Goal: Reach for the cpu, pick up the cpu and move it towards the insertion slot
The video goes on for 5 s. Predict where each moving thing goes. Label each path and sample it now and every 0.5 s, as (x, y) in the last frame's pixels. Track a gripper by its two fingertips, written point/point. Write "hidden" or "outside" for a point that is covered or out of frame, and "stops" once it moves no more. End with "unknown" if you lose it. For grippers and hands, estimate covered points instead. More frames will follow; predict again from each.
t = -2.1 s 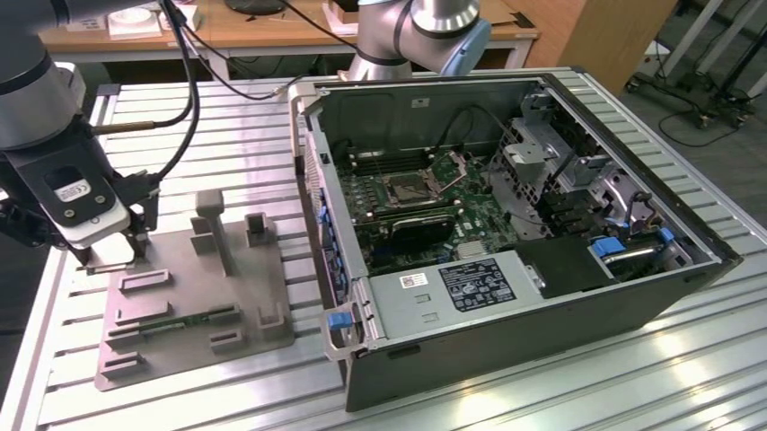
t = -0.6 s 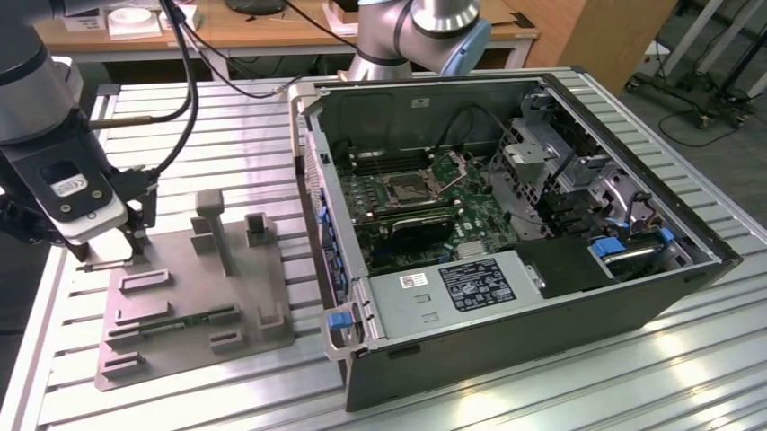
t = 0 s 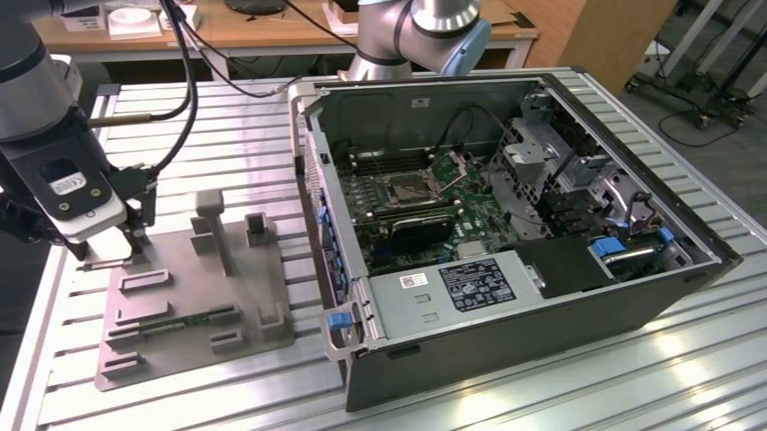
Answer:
silver square CPU: (108, 248) (107, 247) (106, 246) (105, 245) (105, 244) (104, 242) (101, 238) (97, 232) (93, 227) (89, 221) (85, 214)
gripper: (176, 293)/(133, 300) (176, 292)/(132, 299) (176, 291)/(132, 299) (175, 290)/(131, 297) (175, 290)/(130, 297) (174, 288)/(129, 296) (172, 285)/(127, 293) (170, 281)/(125, 289) (168, 277)/(122, 285) (166, 273)/(119, 280) (163, 267)/(115, 275)

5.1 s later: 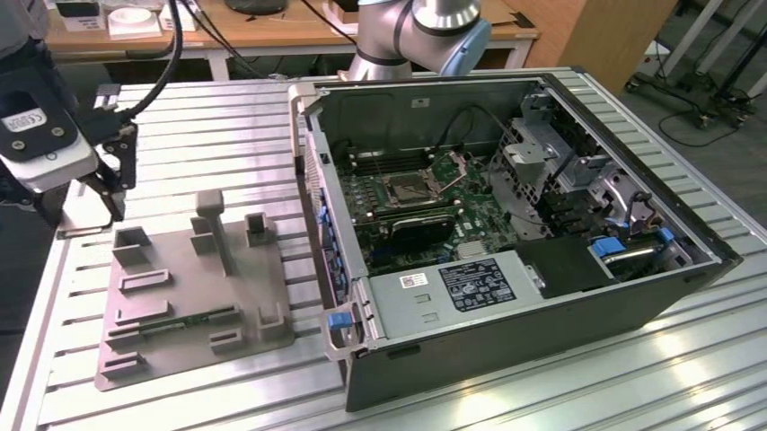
silver square CPU: (84, 213) (78, 206) (73, 199) (67, 192) (61, 185) (55, 177) (50, 171) stops
gripper: (162, 266)/(114, 274) (159, 260)/(109, 267) (155, 253)/(105, 260) (152, 248)/(101, 255) (150, 242)/(97, 249) (146, 236)/(93, 243) (144, 232)/(89, 239) stops

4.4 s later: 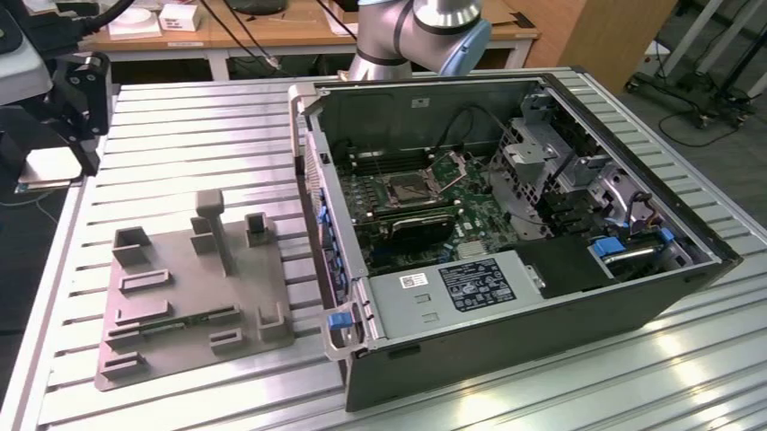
silver square CPU: (50, 168) (54, 168) (57, 168) (59, 168) (61, 168) (63, 168) (65, 167) (67, 167) stops
gripper: (143, 229)/(89, 236) (147, 228)/(92, 236) (149, 228)/(94, 235) (150, 228)/(96, 235) (151, 228)/(97, 235) (153, 228)/(99, 235) (155, 227)/(101, 235) (156, 227)/(102, 234) stops

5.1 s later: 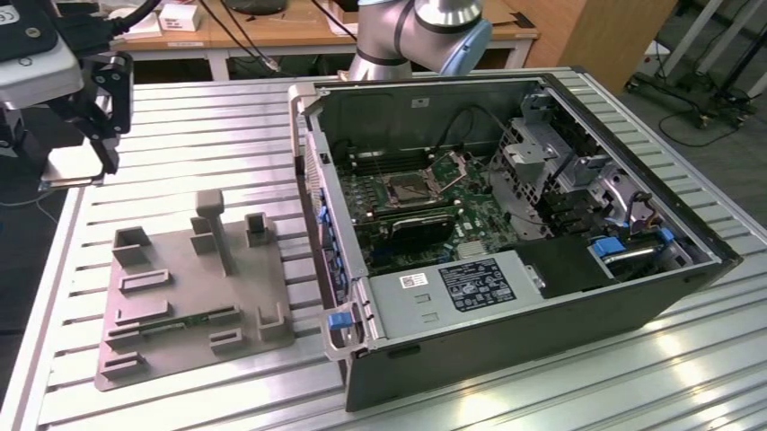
silver square CPU: (73, 166) (75, 166) (76, 166) (78, 166) (80, 166) (83, 166) (86, 165) (89, 165) (93, 165) stops
gripper: (161, 227)/(108, 234) (162, 227)/(108, 234) (164, 227)/(110, 234) (165, 226)/(111, 233) (166, 226)/(113, 233) (169, 226)/(117, 233) (173, 226)/(120, 233) (175, 225)/(123, 232) (178, 225)/(126, 232) stops

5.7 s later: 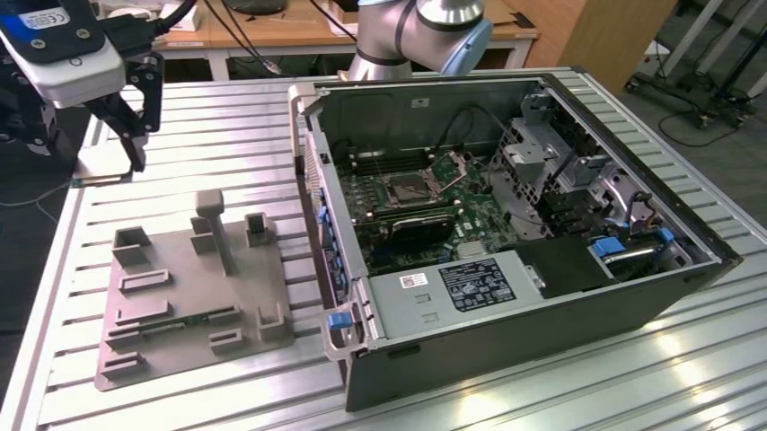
silver square CPU: (102, 164) (103, 164) (105, 164) (107, 164) (108, 164) (111, 164) (114, 163) (117, 163) (122, 162) (126, 162) (130, 162)
gripper: (186, 224)/(134, 231) (188, 224)/(136, 231) (189, 223)/(137, 230) (190, 223)/(138, 230) (192, 223)/(140, 230) (195, 223)/(143, 230) (197, 223)/(146, 230) (198, 223)/(147, 230) (199, 223)/(148, 230) (205, 222)/(154, 229) (209, 222)/(159, 228)

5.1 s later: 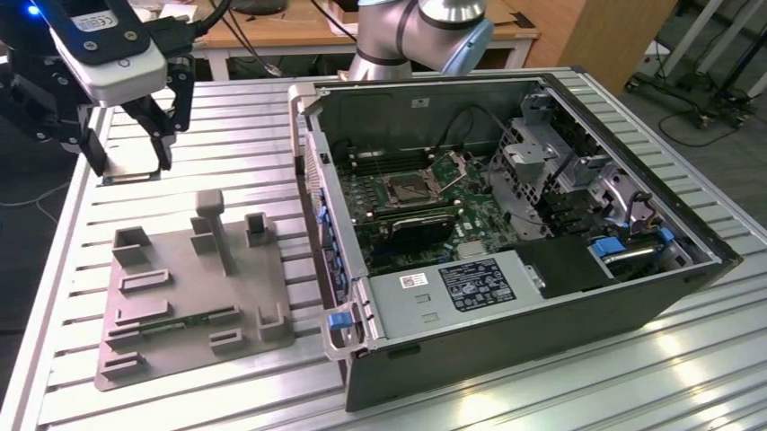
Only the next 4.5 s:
silver square CPU: (131, 162) (134, 162) (138, 161) (141, 160) (143, 160) (144, 160) (146, 160) (149, 160) (153, 160) (156, 159)
gripper: (210, 222)/(160, 228) (214, 221)/(164, 228) (216, 221)/(166, 227) (219, 220)/(169, 227) (220, 220)/(170, 227) (221, 220)/(172, 227) (223, 220)/(174, 226) (226, 219)/(177, 226) stops

